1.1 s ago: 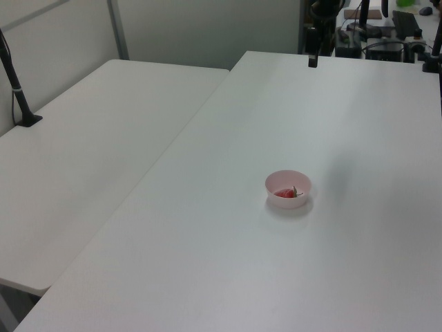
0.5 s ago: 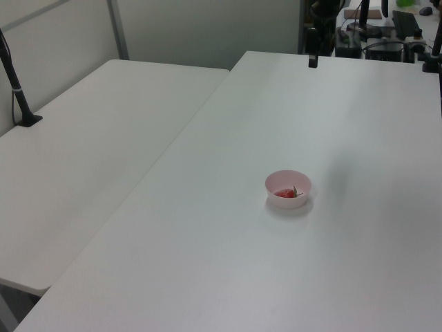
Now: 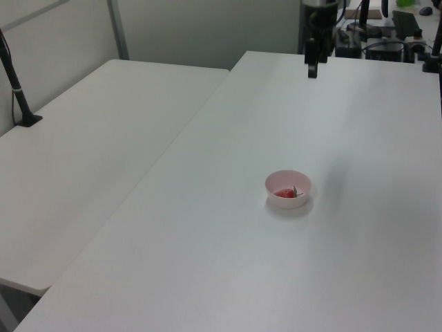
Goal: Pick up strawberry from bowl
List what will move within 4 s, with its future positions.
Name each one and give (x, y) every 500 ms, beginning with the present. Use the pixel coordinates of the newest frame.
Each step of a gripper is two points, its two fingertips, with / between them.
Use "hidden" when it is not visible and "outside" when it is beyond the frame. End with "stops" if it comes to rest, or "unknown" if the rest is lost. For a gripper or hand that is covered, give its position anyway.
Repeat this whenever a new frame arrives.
red strawberry: (287, 194) (287, 194) (287, 194) (285, 196) (285, 192) (282, 142) (288, 117) (286, 130) (285, 136)
gripper: (323, 62)/(313, 76) (307, 121)/(301, 139) (293, 170)/(284, 189) (286, 192)/(279, 206) (286, 193)/(281, 202) (281, 148)/(276, 155) (285, 116)/(282, 122) (285, 130)/(282, 137) (289, 94)/(279, 108)

